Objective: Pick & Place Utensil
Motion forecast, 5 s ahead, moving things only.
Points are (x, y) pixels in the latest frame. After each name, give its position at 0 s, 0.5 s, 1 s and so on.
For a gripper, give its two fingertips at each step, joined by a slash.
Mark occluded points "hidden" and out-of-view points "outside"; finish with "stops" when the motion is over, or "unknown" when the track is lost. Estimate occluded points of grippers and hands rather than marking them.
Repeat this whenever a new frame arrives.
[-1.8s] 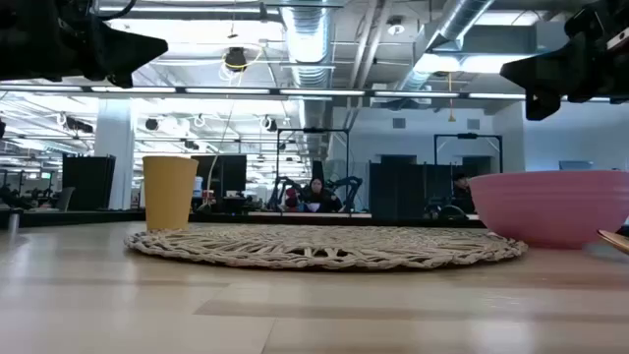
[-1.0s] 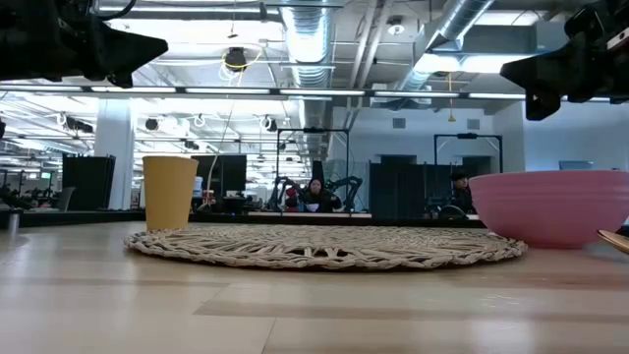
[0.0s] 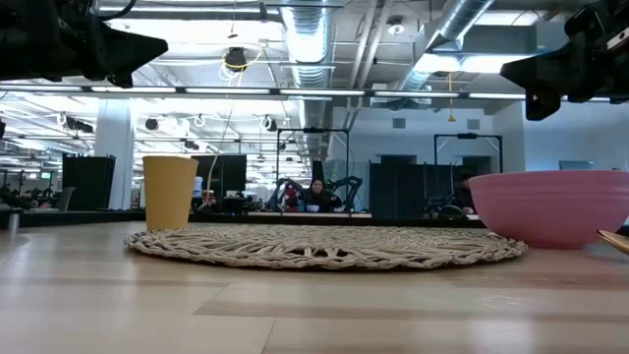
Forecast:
robot's left gripper: (167, 45)/(166, 45) (167, 46)/(167, 45) (167, 46)/(167, 45) (167, 46)/(166, 45) (167, 45)/(166, 45) (167, 46)/(166, 45) (167, 46)/(166, 45) (167, 46)/(167, 45) (167, 46)/(166, 45) (167, 44)/(166, 44) (182, 33)/(180, 29)
robot's right gripper: (501, 71)/(501, 71) (501, 71)/(501, 71) (501, 71)/(501, 71) (501, 71)/(501, 71) (501, 71)/(501, 71) (501, 71)/(501, 71) (501, 71)/(501, 71) (501, 71)/(501, 71) (501, 65)/(501, 65) (501, 49)/(500, 50) (494, 19)/(484, 37)

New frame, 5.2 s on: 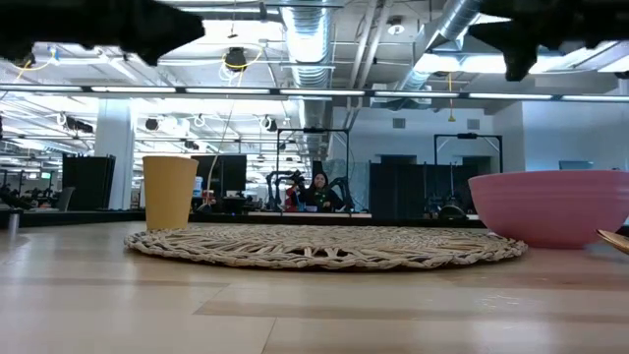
pink bowl: (552, 208) (552, 208) (552, 208) (553, 208) (553, 208) (525, 184) (450, 129) (366, 110) (339, 153) (344, 184) (343, 190)
robot's left gripper: (208, 29)/(206, 21) (261, 53)/(262, 39) stops
robot's right gripper: (475, 7)/(466, 26) (456, 51)/(454, 70) (503, 130)/(500, 143) (519, 186)/(517, 190) (537, 201)/(537, 202) (520, 175)/(520, 175) (435, 85)/(435, 85) (357, 85)/(357, 86) (344, 134)/(344, 134) (360, 171)/(358, 173) (362, 168)/(356, 174)

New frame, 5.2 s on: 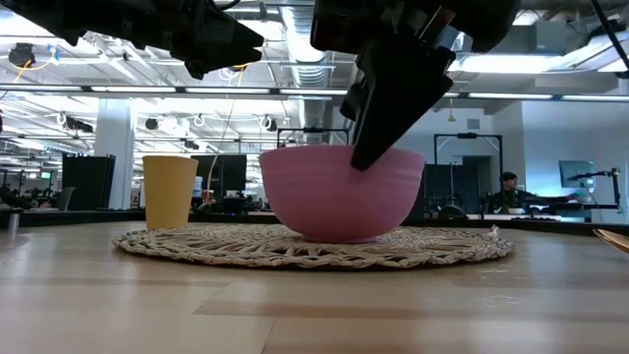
green-handled spoon: (615, 241) (615, 241) (615, 241) (615, 241) (615, 241) (615, 241) (615, 241) (615, 241) (615, 241) (609, 237) (601, 231)
robot's right gripper: (362, 164)/(356, 170) (355, 119)/(349, 128) (382, 93)/(374, 102) (426, 103)/(417, 109) (460, 23)/(450, 33) (541, 24)/(531, 31) outside/(626, 90) outside outside outside outside

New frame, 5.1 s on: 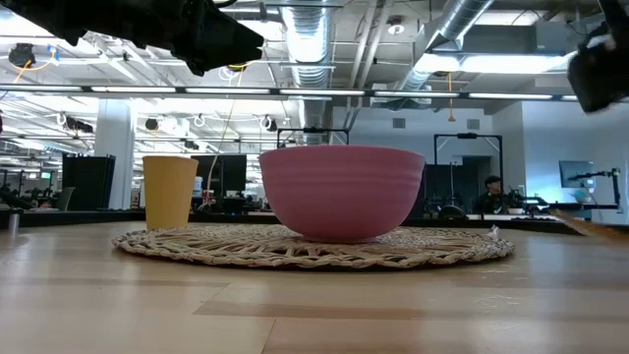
green-handled spoon: (599, 230) (550, 108) (460, 73) (434, 96) (408, 120) (392, 138) (386, 149) (388, 157) (392, 165) stops
robot's right gripper: outside (617, 108)/(614, 110) (445, 79)/(445, 82) (404, 88)/(405, 89) (390, 133)/(391, 134) (369, 143)/(370, 145) (365, 151)/(367, 154) (360, 152)/(366, 163) (358, 153)/(364, 164) (352, 133)/(357, 144) (376, 83)/(378, 90)

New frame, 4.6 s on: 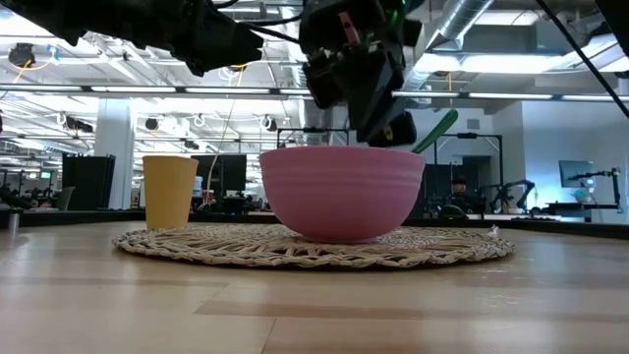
robot's left gripper: (262, 54)/(263, 44) (261, 55)/(263, 43) (261, 55)/(263, 44) (264, 47)/(266, 34) (304, 26)/(307, 15) (285, 88)/(294, 83) (148, 161)/(158, 157) outside outside outside outside
robot's right gripper: (357, 127)/(362, 137) (372, 55)/(374, 63) (407, 51)/(407, 58) (389, 43)/(387, 50) (381, 35)/(380, 41) (379, 33)/(378, 38) (379, 33)/(378, 39) (379, 35)/(378, 40) (372, 27)/(372, 32) stops

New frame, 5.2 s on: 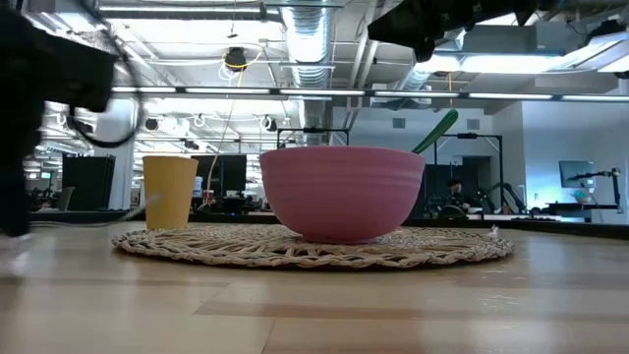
green-handled spoon: (393, 167) (393, 167) (393, 167) (393, 167) (392, 166) (386, 162) (383, 160) (384, 165) stops
orange-handled fork: (64, 221) (133, 113) (221, 57) (290, 40) (293, 71) (278, 115) (280, 145) (282, 153) stops
robot's left gripper: (34, 229)/(34, 229) (186, 119)/(187, 118) (274, 79)/(275, 77) (325, 61)/(327, 59) (327, 106)/(329, 105) (295, 145)/(297, 144) (293, 148)/(304, 140) (301, 148)/(311, 140) (343, 110)/(350, 100) (345, 20)/(347, 8) (278, 55)/(281, 47)
robot's right gripper: (367, 31)/(368, 35) (366, 29)/(367, 34) (367, 31)/(367, 36) (369, 40)/(369, 44) (370, 47)/(371, 52) (371, 48)/(371, 53) (370, 48)/(371, 53) (370, 48)/(371, 53) (371, 50)/(371, 54) (372, 52)/(372, 56) (374, 57)/(374, 61)

